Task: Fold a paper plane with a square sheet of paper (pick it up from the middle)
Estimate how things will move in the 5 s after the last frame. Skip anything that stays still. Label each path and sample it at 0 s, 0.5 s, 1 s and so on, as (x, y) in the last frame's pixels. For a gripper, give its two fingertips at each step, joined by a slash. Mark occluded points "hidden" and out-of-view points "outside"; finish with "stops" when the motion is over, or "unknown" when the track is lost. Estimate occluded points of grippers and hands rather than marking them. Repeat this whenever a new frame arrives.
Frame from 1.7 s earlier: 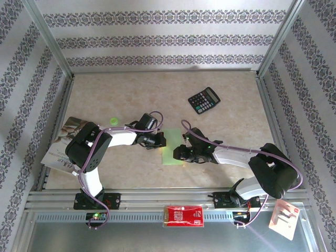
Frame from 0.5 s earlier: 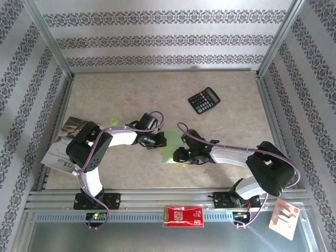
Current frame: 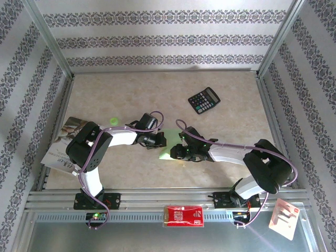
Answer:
robot's left gripper: (166, 146)/(166, 146) (166, 146)/(166, 146) (166, 146)/(166, 146) (166, 146)/(166, 146) (166, 146)/(166, 146) (166, 146)/(166, 146) (166, 146)/(166, 146) (165, 146)/(167, 145) (165, 151)/(173, 156) (172, 155)/(179, 163) (176, 157)/(176, 157)
robot's right gripper: (172, 155)/(177, 156) (171, 153)/(176, 154) (171, 152)/(176, 153) (172, 151)/(178, 152) (173, 150)/(178, 151) (174, 147)/(179, 148) (176, 145)/(179, 145) (178, 146)/(178, 146) stops

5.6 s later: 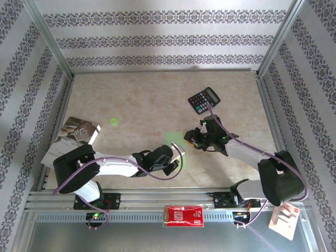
robot's left gripper: (177, 160)/(177, 160) (177, 158)/(177, 158) (174, 155)/(174, 155) (172, 154)/(172, 154) stops
robot's right gripper: (184, 139)/(187, 141) (178, 139)/(180, 140) (178, 143)/(180, 144) (178, 143)/(180, 144) (177, 142)/(180, 143) stops

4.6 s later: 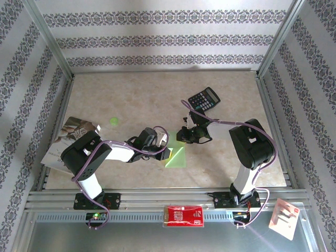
robot's right gripper: (177, 140)/(179, 140) (177, 140)/(179, 141) (177, 140)/(179, 140) (178, 133)/(181, 133) (175, 160)/(175, 160) (168, 161)/(168, 161) (166, 163)/(166, 163) (166, 164)/(166, 164) (164, 167)/(164, 167) (170, 156)/(171, 156) (178, 149)/(178, 149)

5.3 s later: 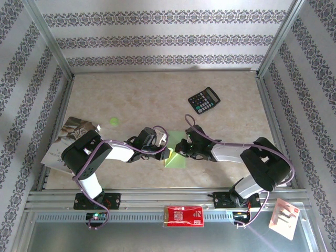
robot's left gripper: (170, 154)/(170, 154) (170, 154)/(170, 154) (170, 154)/(170, 154) (170, 154)/(170, 154) (170, 154)/(170, 154) (169, 154)/(169, 154) (162, 152)/(165, 153) (170, 163)/(170, 163) (169, 162)/(169, 162) stops

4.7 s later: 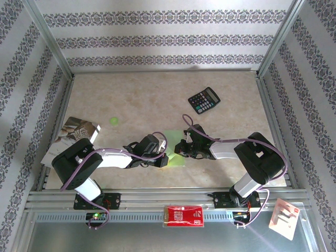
robot's right gripper: (175, 152)/(175, 152) (175, 152)/(175, 152) (173, 148)/(173, 148) (171, 158)/(171, 158) (169, 159)/(169, 159) (170, 158)/(170, 158) (173, 154)/(173, 154) (176, 149)/(176, 149) (182, 143)/(182, 143) (174, 146)/(174, 146) (174, 149)/(174, 150)

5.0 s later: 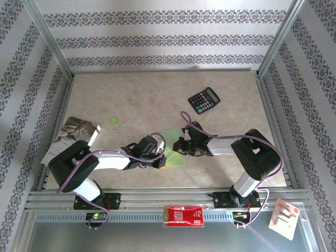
robot's left gripper: (165, 162)/(165, 162) (161, 160)/(163, 161) (174, 156)/(174, 156) (172, 157)/(172, 157) (170, 160)/(170, 160) (165, 164)/(165, 164) (161, 163)/(161, 163) (167, 153)/(167, 153) (164, 148)/(164, 148) stops
robot's right gripper: (174, 149)/(174, 149) (173, 150)/(174, 150) (173, 150)/(174, 150) (174, 150)/(174, 150) (174, 150)/(174, 150) (174, 150)/(174, 150) (173, 150)/(173, 150) (178, 147)/(178, 147) (180, 155)/(182, 155) (179, 157)/(183, 158) (178, 157)/(181, 158)

